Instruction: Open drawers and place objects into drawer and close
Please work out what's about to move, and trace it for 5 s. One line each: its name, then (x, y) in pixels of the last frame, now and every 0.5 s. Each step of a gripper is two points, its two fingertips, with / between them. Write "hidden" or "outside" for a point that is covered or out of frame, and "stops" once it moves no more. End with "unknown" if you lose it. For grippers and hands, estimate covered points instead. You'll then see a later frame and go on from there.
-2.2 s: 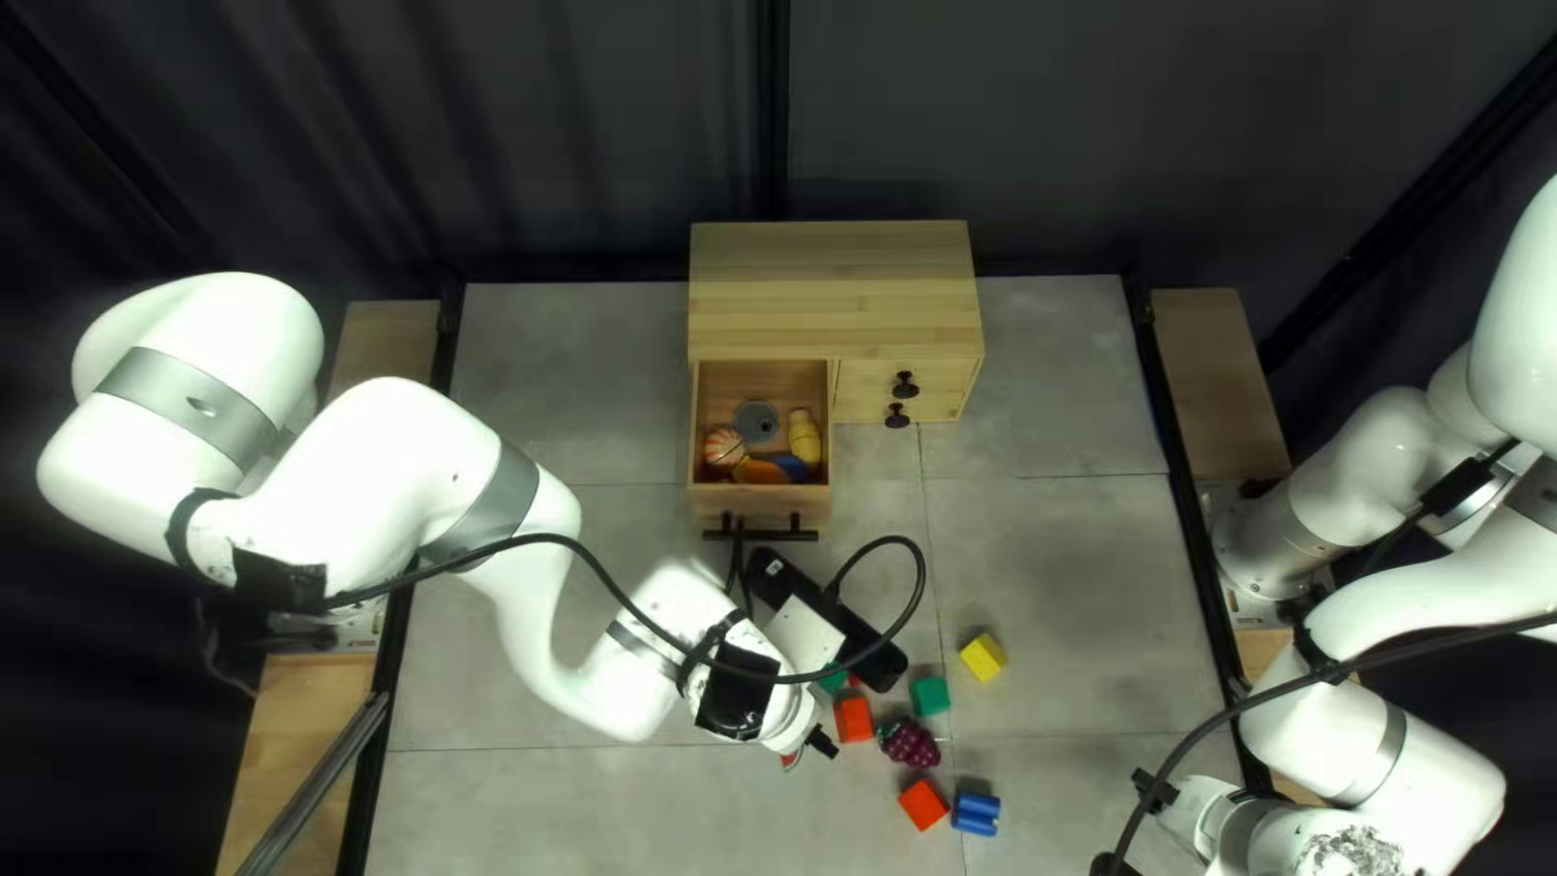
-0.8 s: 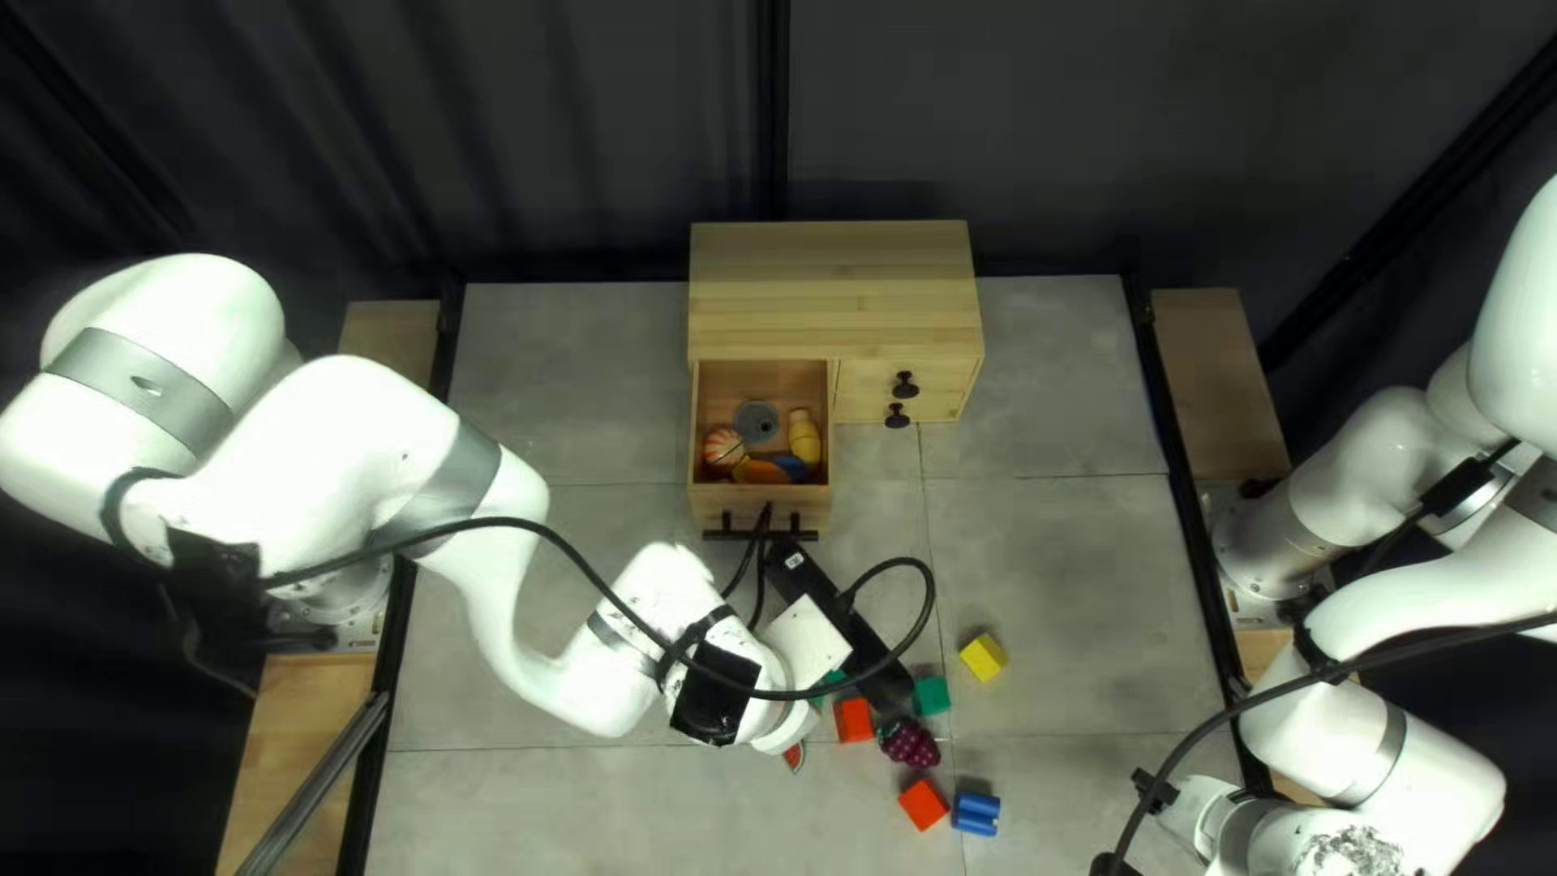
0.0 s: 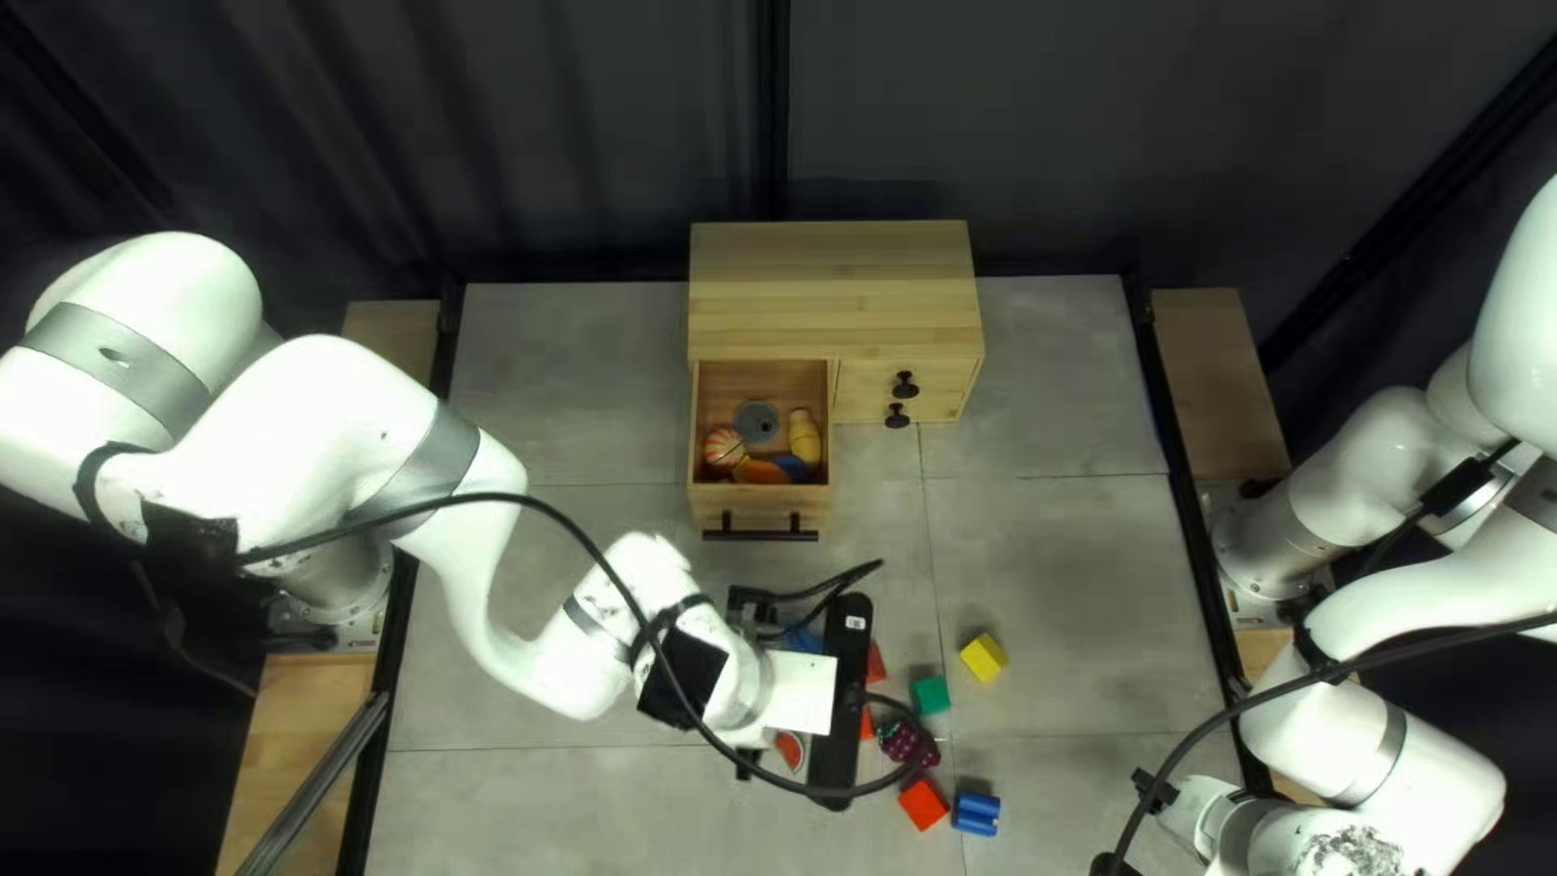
left gripper: (759, 759)/(769, 679) (756, 732)/(801, 664) (749, 723)/(813, 664) (752, 681)/(820, 633) (759, 683)/(827, 633) (759, 666)/(821, 608) (754, 635)/(806, 566) (752, 668)/(803, 593) (764, 700)/(817, 630) (751, 736)/(821, 677) (745, 765)/(823, 713)

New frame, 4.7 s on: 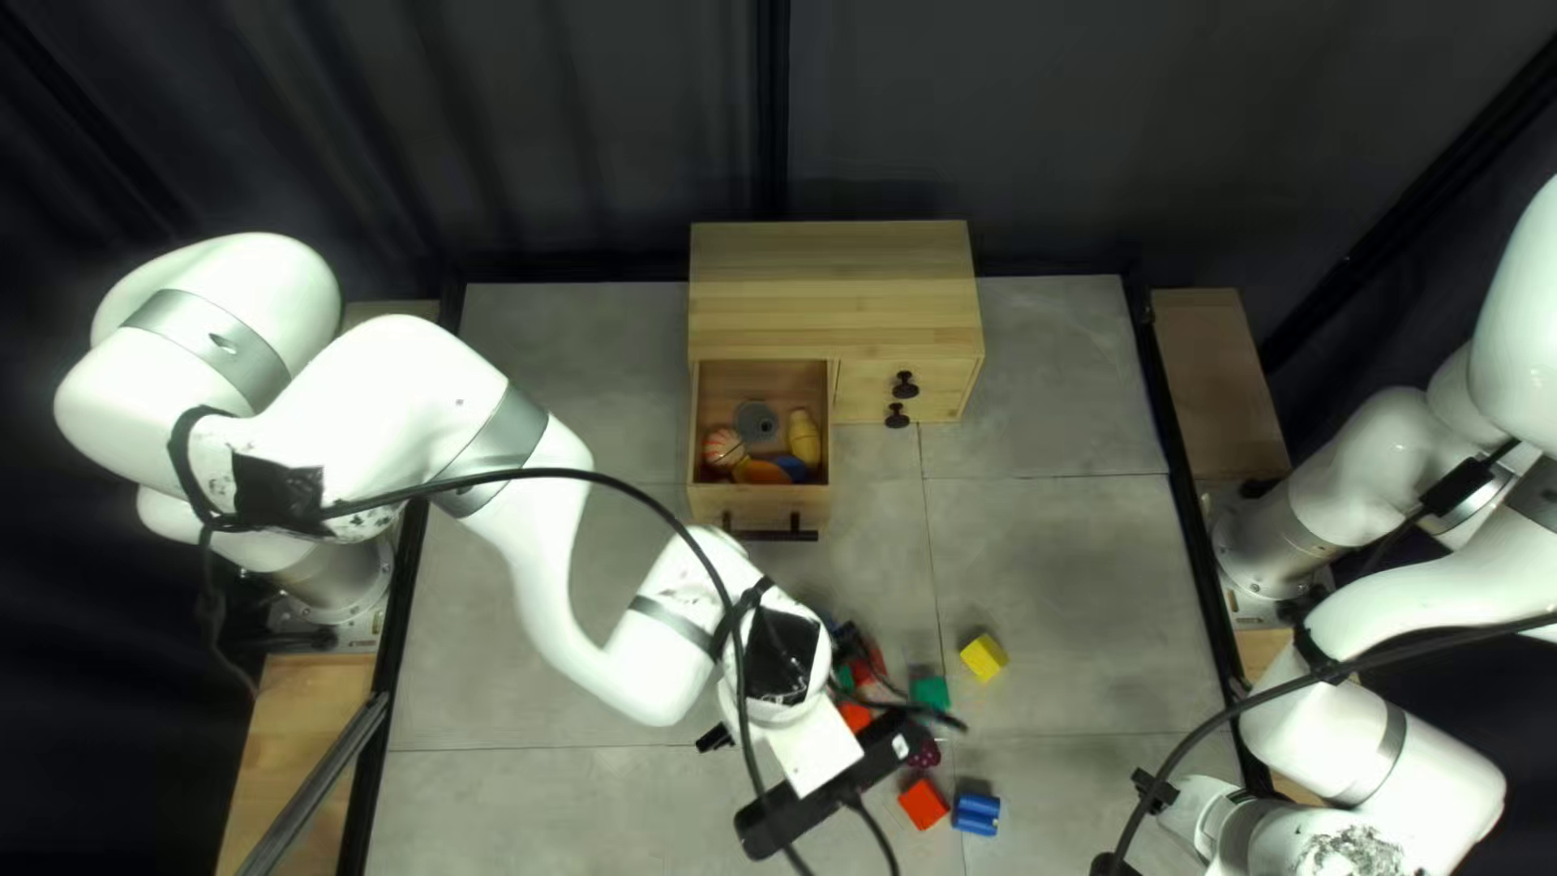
left gripper: (740, 750)/(820, 696) (757, 778)/(829, 717) (713, 809)/(779, 740) (609, 838)/(676, 770) (504, 867)/(572, 801) (473, 874)/(542, 808) (467, 874)/(535, 808) outside outside outside outside
right gripper: outside outside outside outside outside outside (1089, 740)/(1159, 804) (1038, 693)/(1108, 753) (988, 646)/(1056, 701) (966, 633)/(1033, 686) (958, 633)/(1016, 681)

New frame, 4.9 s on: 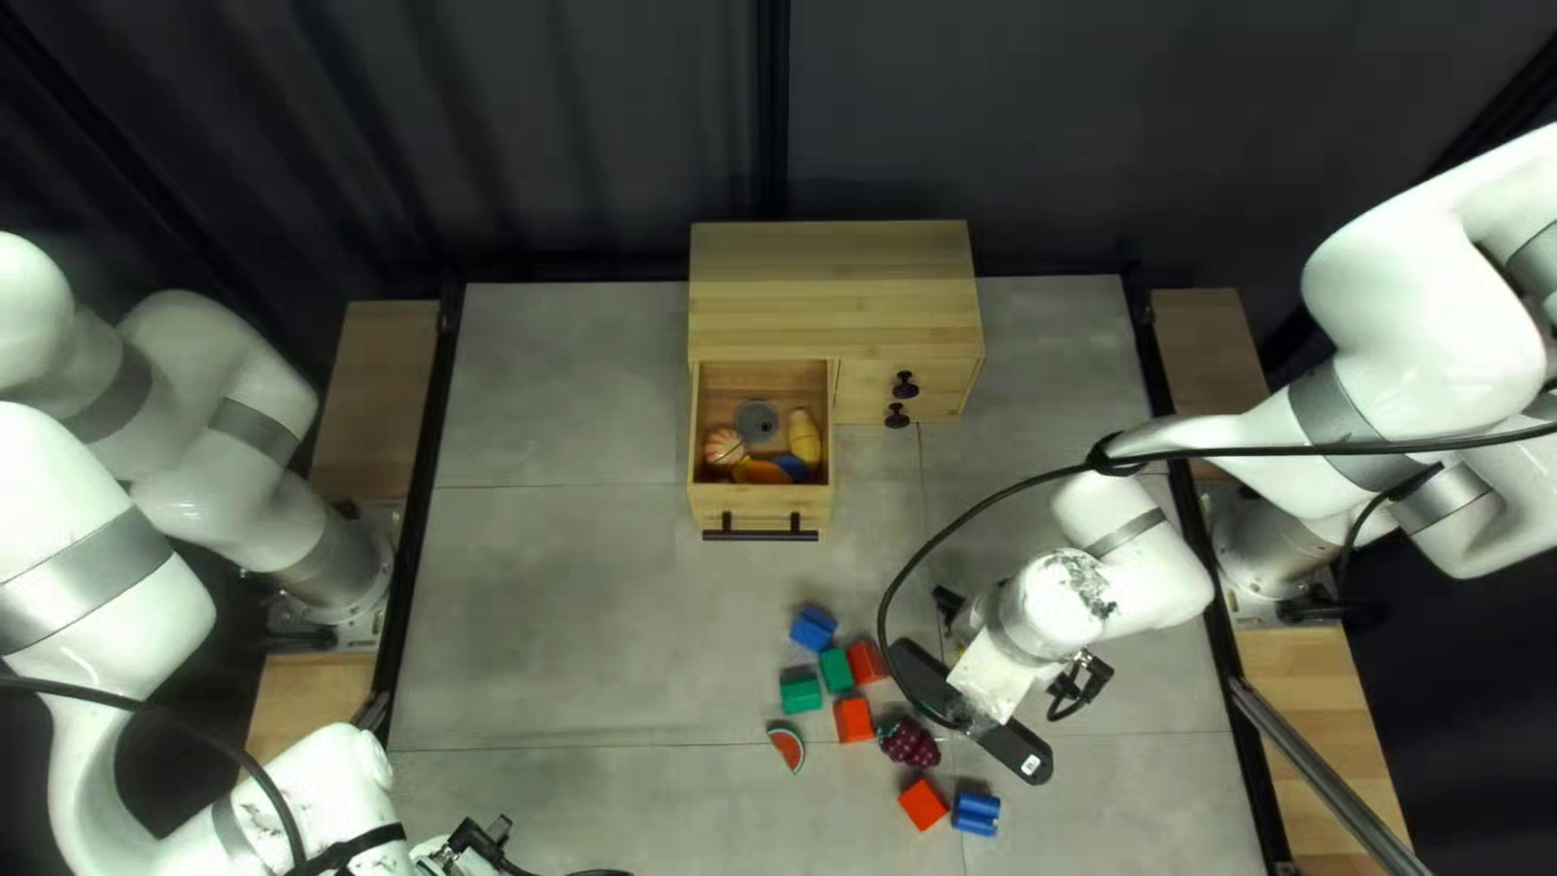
right gripper: (956, 630)/(1022, 684) (963, 642)/(998, 672) (956, 608)/(993, 638) (841, 487)/(878, 514) (768, 420)/(820, 466) (828, 475)/(890, 540) (938, 626)/(995, 699) (921, 652)/(969, 725) (915, 654)/(960, 725) (917, 667)/(948, 718) (915, 618)/(941, 656)

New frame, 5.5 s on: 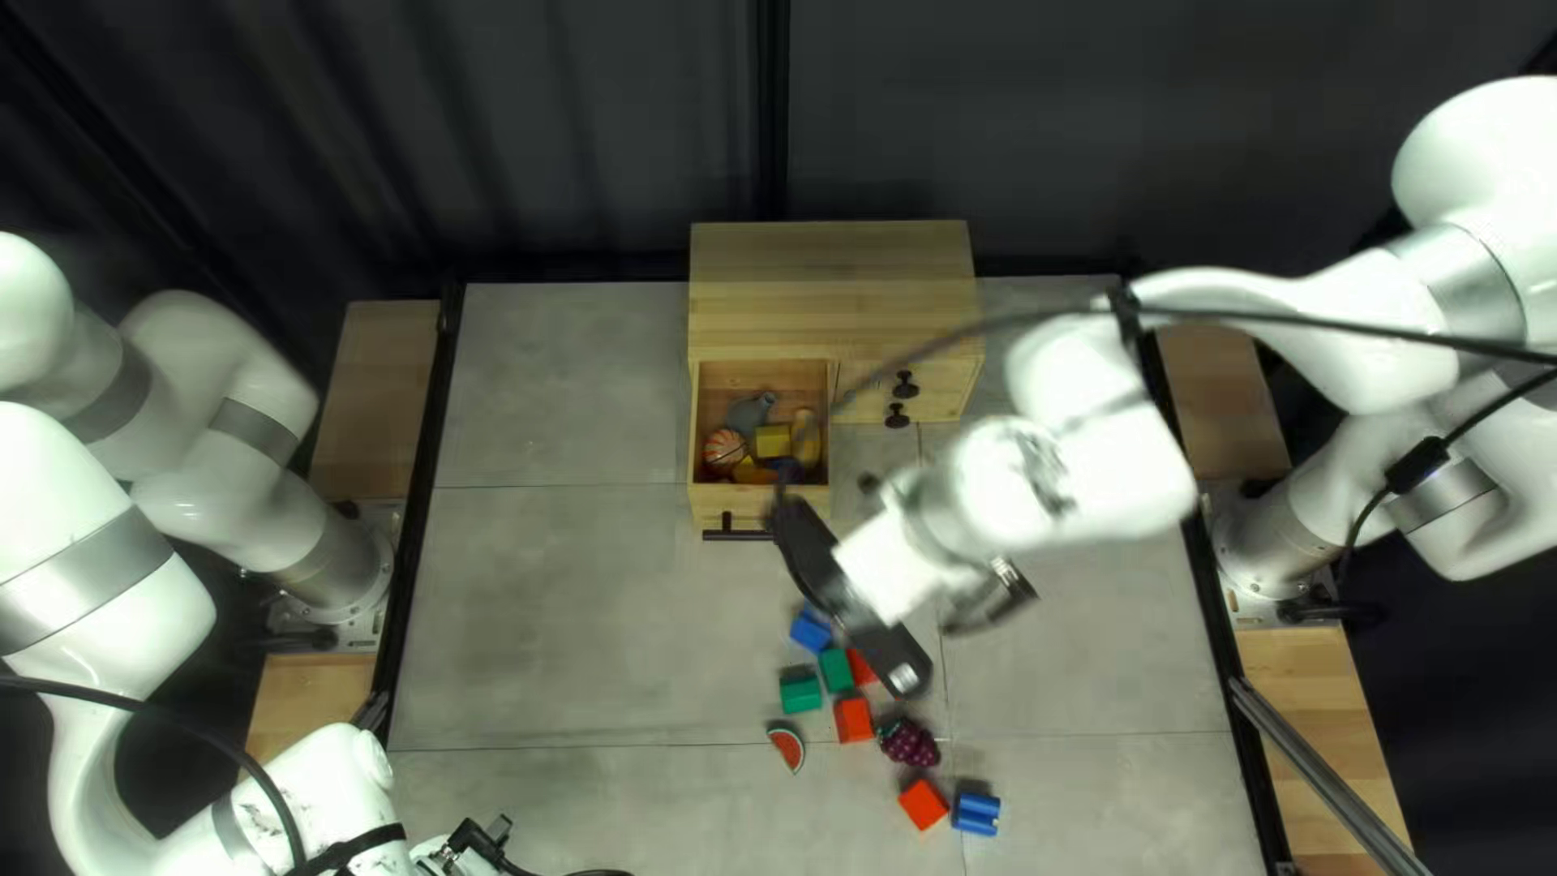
right gripper: (907, 533)/(937, 569) (758, 416)/(787, 452) (800, 450)/(852, 521) (981, 624)/(1004, 710) (1047, 720)/(1048, 808) (1022, 751)/(1010, 832) (1004, 768)/(996, 832) (986, 784)/(982, 832) (940, 733)/(950, 769) (872, 629)/(904, 655) (743, 496)/(783, 515)

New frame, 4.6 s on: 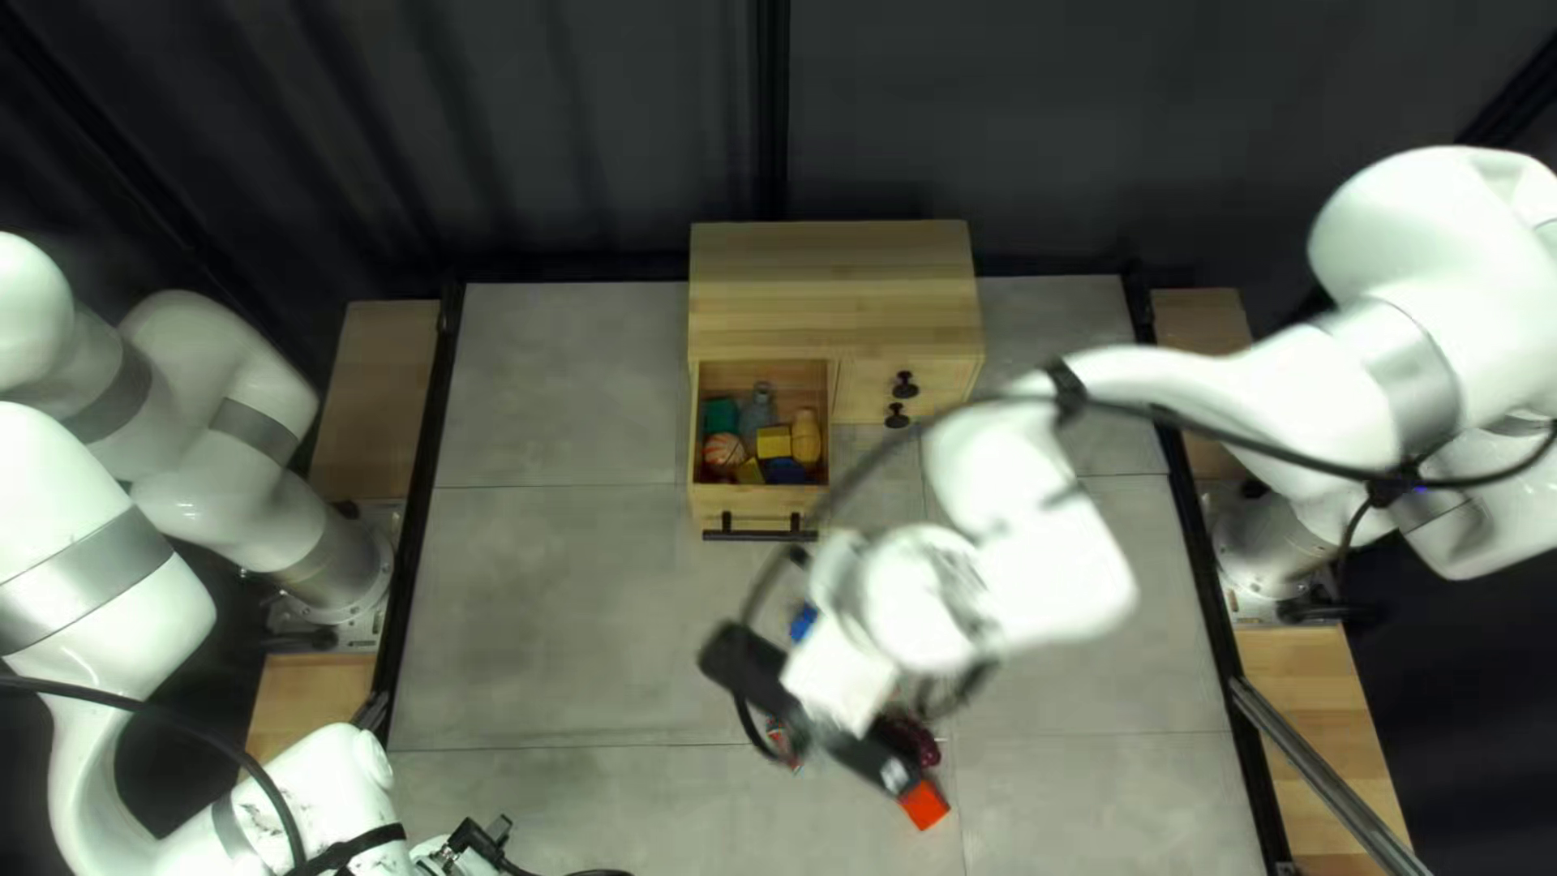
right gripper: (859, 608)/(895, 633) (714, 468)/(755, 485) (703, 450)/(781, 492) (897, 716)/(979, 763) outside outside outside outside (900, 852)/(976, 818) (901, 833)/(960, 804) (903, 815)/(944, 791)

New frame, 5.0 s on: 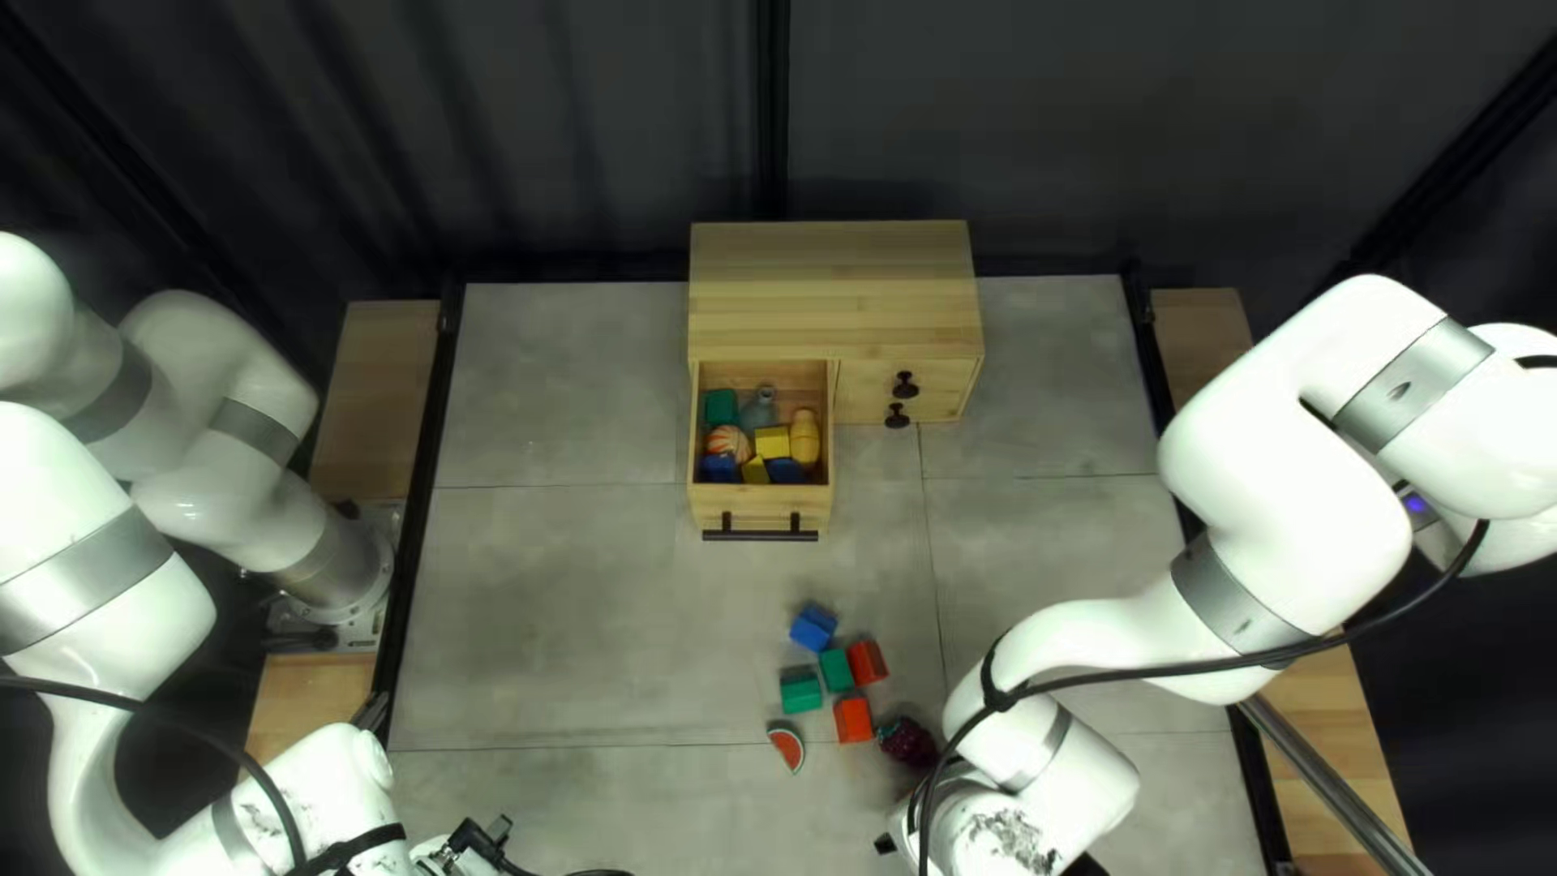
right gripper: (903, 815)/(944, 791) (853, 684)/(894, 661) (804, 553)/(845, 532) (777, 469)/(822, 452) (844, 576)/(907, 573) (911, 683)/(993, 694) (951, 734)/(1032, 762) (949, 701)/(1003, 752) (947, 668)/(975, 742) (944, 652)/(952, 738) (937, 663)/(942, 746)

